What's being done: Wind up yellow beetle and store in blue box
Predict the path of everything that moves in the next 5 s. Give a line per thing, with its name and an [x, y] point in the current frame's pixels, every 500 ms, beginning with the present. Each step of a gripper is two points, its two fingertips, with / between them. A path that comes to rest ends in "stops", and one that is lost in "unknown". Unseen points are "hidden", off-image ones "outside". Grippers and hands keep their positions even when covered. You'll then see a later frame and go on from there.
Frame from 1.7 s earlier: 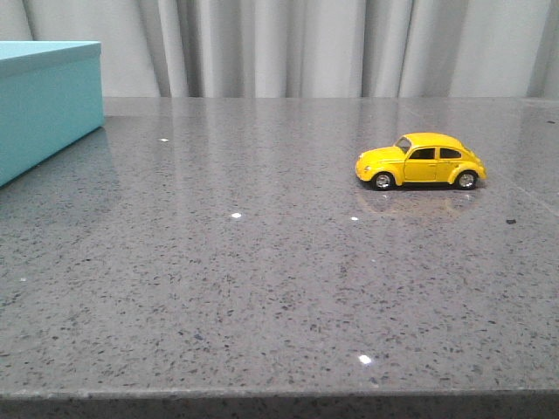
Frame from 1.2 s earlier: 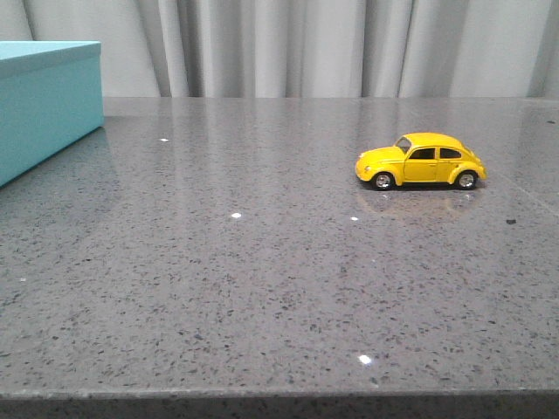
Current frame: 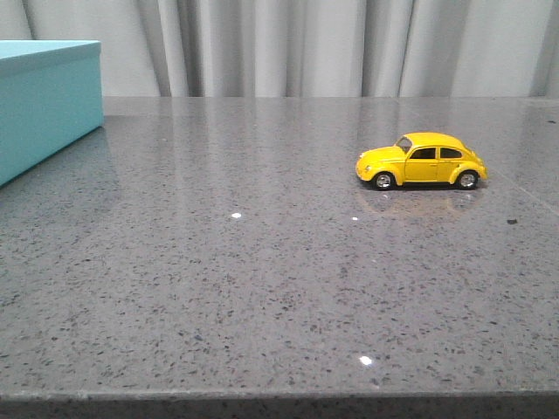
yellow toy beetle car: [421, 162] [421, 162] [421, 162] [421, 162] [421, 162] [421, 162] [421, 162] [421, 162] [423, 162] [485, 160] [547, 158]
robot's right gripper: outside outside outside outside outside [435, 48]/[493, 58] [388, 103]/[444, 111] [389, 131]/[446, 138] [395, 135]/[447, 141] [451, 133]/[504, 132] [535, 129]/outside

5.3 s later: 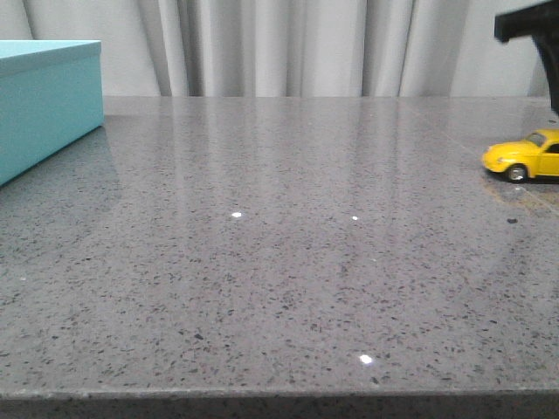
yellow toy beetle car: [549, 157] [331, 152] [140, 147] [116, 146] [107, 146] [107, 146] [107, 146] [107, 146] [108, 147] hidden hidden
robot's left gripper: outside outside outside outside outside [83, 26]/[80, 57] [120, 88]/[115, 116] [123, 101]/[118, 129] [123, 101]/[120, 120] outside outside
robot's right gripper: [547, 99]/outside outside outside outside outside outside stops

